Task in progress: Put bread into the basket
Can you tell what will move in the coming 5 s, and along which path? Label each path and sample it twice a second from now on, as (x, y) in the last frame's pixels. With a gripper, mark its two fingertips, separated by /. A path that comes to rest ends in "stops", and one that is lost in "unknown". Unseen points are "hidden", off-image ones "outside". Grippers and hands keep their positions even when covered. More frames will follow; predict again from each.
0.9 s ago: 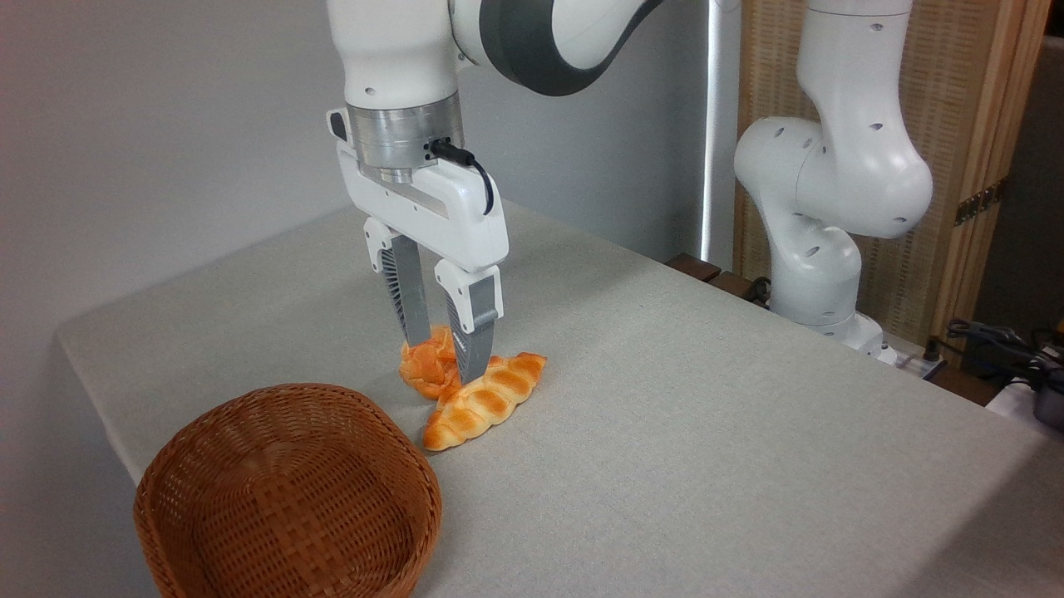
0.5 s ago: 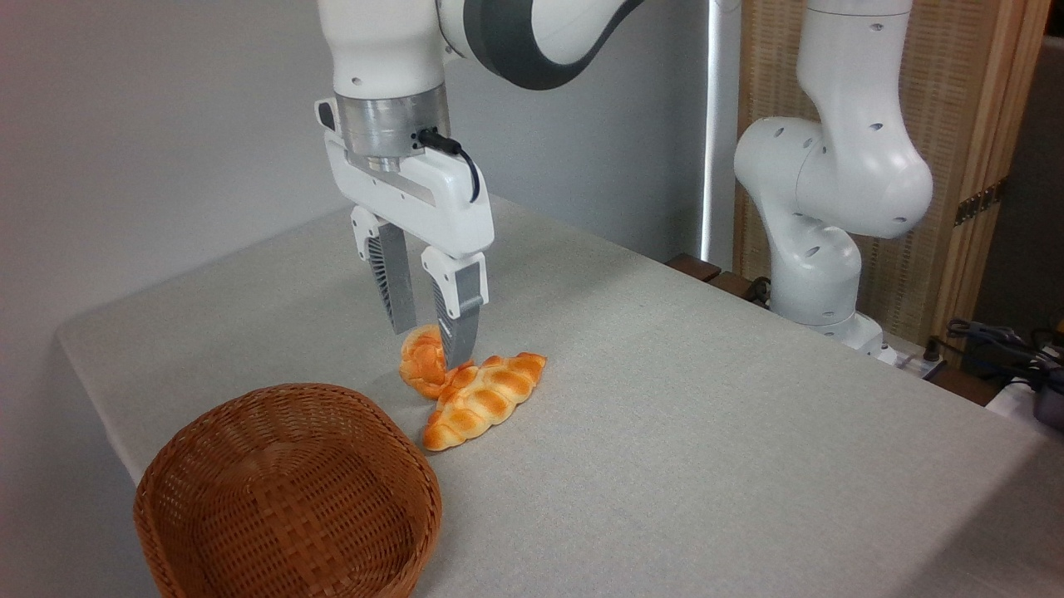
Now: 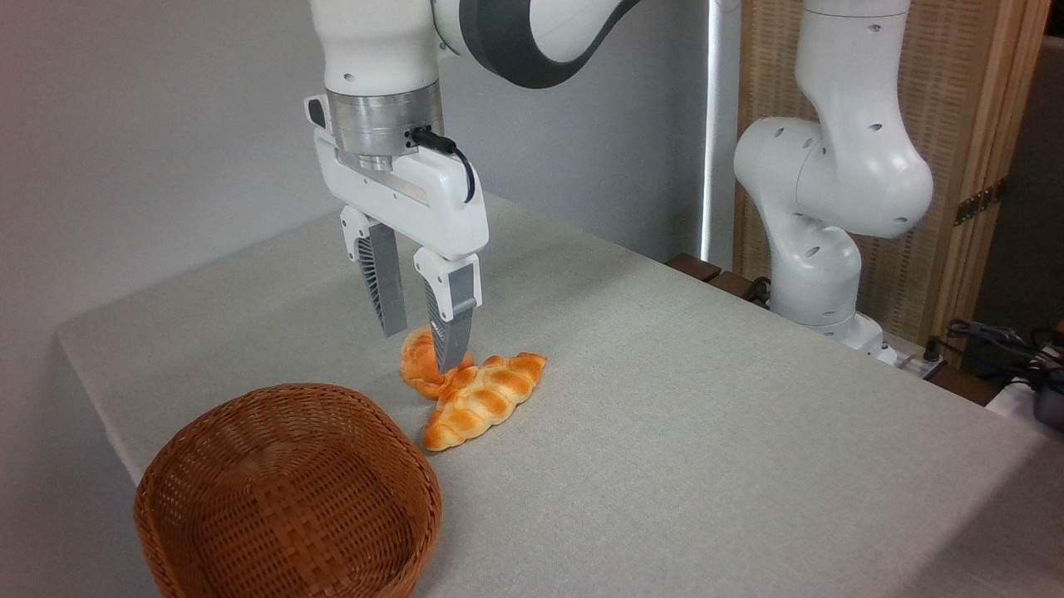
round orange bread bun: (436, 362) (436, 362) (436, 362) (436, 362) (436, 362) (423, 356) (411, 351) (379, 346) (336, 387) (315, 451) (298, 450)
robot gripper: (394, 334)/(447, 370) (391, 344)/(442, 384) (385, 337)/(435, 374) (382, 331)/(436, 367) (411, 341)/(450, 372) (404, 339)/(436, 366) (397, 338)/(422, 359) (368, 336)/(390, 355) (312, 342)/(340, 367) (291, 357)/(330, 390) (306, 362)/(346, 395)

